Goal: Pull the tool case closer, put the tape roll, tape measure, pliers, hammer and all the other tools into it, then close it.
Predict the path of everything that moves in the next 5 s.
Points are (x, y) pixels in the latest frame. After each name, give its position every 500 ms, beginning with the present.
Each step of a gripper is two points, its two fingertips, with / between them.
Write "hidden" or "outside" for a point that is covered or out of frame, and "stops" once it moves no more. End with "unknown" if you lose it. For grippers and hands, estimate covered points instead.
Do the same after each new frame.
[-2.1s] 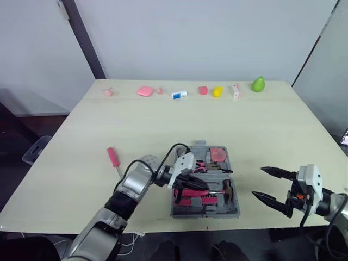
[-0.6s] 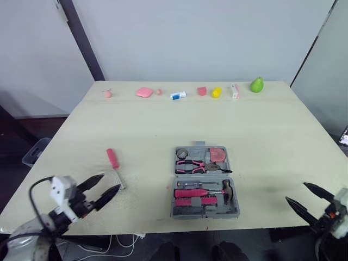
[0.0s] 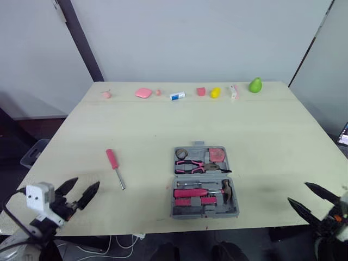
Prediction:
pink-handled screwdriver: (115, 166) (115, 166) (119, 167) (122, 168) (128, 171) (141, 182) (149, 188) stops
left gripper: (78, 177)/(99, 182) (87, 165)/(111, 163) (100, 166)/(118, 165) (114, 167)/(124, 167) (127, 170)/(132, 171) (138, 183)/(144, 183) (147, 185)/(151, 189) (152, 173)/(149, 187) (157, 160)/(148, 184) (162, 172)/(144, 189) (162, 180)/(139, 192)
right gripper: (304, 182)/(287, 198) (260, 159)/(252, 185) (256, 158)/(248, 184) (253, 156)/(245, 184) (249, 157)/(242, 185) (248, 163)/(242, 192) (246, 167)/(242, 196) (245, 166)/(240, 196) (243, 165)/(239, 195) (242, 163)/(238, 192) (242, 162)/(238, 191)

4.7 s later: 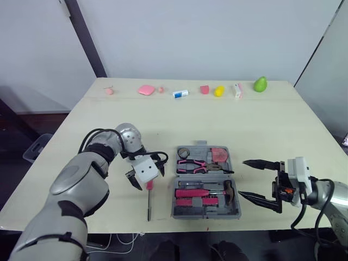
pink-handled screwdriver: (150, 188) (150, 188) (150, 185) (138, 180) (139, 172) (135, 177) (132, 182) (131, 181) (133, 180) (132, 178) (141, 170)
left gripper: (164, 176)/(142, 190) (159, 180)/(140, 190) (150, 177)/(145, 180) (138, 175)/(135, 179) (138, 170)/(139, 175) (134, 173)/(138, 177) (130, 177)/(138, 179) (124, 175)/(145, 179) (126, 175)/(143, 177) (130, 172)/(138, 173) (143, 163)/(149, 166)

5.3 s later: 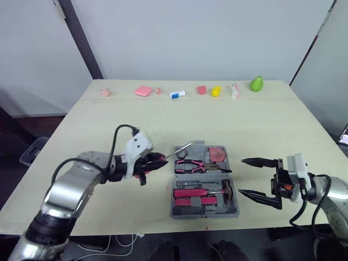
pink-handled screwdriver: (157, 163) (173, 184) (189, 205) (197, 211) stops
left gripper: (164, 156)/(168, 162) (179, 178)/(182, 185) (195, 201)/(196, 208) (202, 208)/(203, 215) (206, 203)/(206, 221) (210, 198)/(209, 230) (215, 193)/(214, 207) (209, 204)/(209, 207) (189, 201)/(190, 205) (162, 183)/(167, 190) (142, 168)/(149, 177)
right gripper: (241, 160)/(238, 190) (247, 165)/(245, 194) (254, 170)/(252, 199) (256, 173)/(255, 203) (256, 175)/(255, 205) (256, 176)/(254, 206) (256, 176)/(255, 205) (258, 176)/(256, 205) (263, 177)/(258, 203) (271, 177)/(262, 199) (276, 177)/(263, 193)

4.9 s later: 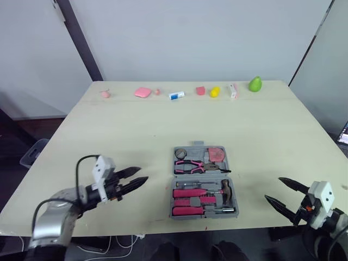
pink-handled screwdriver: (200, 210) (200, 210) (200, 210) (200, 210) (200, 210) (200, 210) (200, 216) (200, 221) stops
grey tool case: (204, 183) (204, 183) (204, 183) (204, 183) (204, 183) (204, 183) (204, 187) (204, 192) stops
black tape roll: (182, 153) (182, 153) (182, 153) (182, 153) (182, 153) (182, 153) (183, 156) (182, 160) stops
pink tape measure: (217, 154) (217, 154) (217, 154) (217, 154) (217, 154) (217, 154) (219, 159) (218, 161) stops
pink and black pliers: (198, 166) (198, 166) (198, 166) (198, 166) (198, 166) (198, 166) (199, 170) (198, 174) stops
pink-handled hammer: (205, 192) (205, 192) (205, 192) (205, 192) (205, 192) (205, 192) (205, 197) (206, 201) stops
clear tester screwdriver: (195, 184) (195, 184) (195, 184) (195, 184) (195, 184) (195, 184) (196, 187) (195, 192) stops
left gripper: (141, 168)/(148, 177) (146, 170)/(151, 177) (151, 171)/(154, 177) (158, 173)/(161, 177) (166, 175)/(168, 178) (175, 177)/(175, 179) (178, 178)/(178, 180) (177, 184)/(177, 186) (177, 185)/(177, 187) (176, 184)/(176, 186) (177, 188)/(177, 190)
right gripper: (278, 178)/(264, 195) (268, 174)/(260, 186) (259, 170)/(255, 176) (249, 171)/(247, 175) (239, 173)/(238, 176) (228, 176)/(228, 177) (228, 180)/(228, 181) (228, 183)/(228, 184) (230, 182)/(230, 184) (233, 178)/(232, 180) (239, 160)/(234, 167)

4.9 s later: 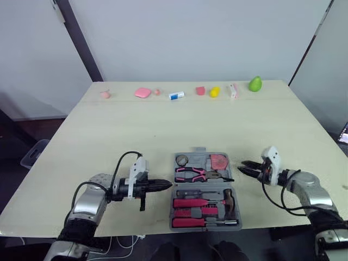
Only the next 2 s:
grey tool case: (204, 192) (204, 192) (203, 191) (203, 196) (204, 203)
left gripper: (172, 183)/(172, 185) (187, 204)/(186, 206) (189, 210)/(189, 213) (167, 207)/(167, 209) (146, 203)/(146, 206)
right gripper: (241, 162)/(237, 167) (225, 159)/(222, 164) (211, 157)/(211, 159) (215, 164)/(217, 171) (222, 172)/(226, 185)

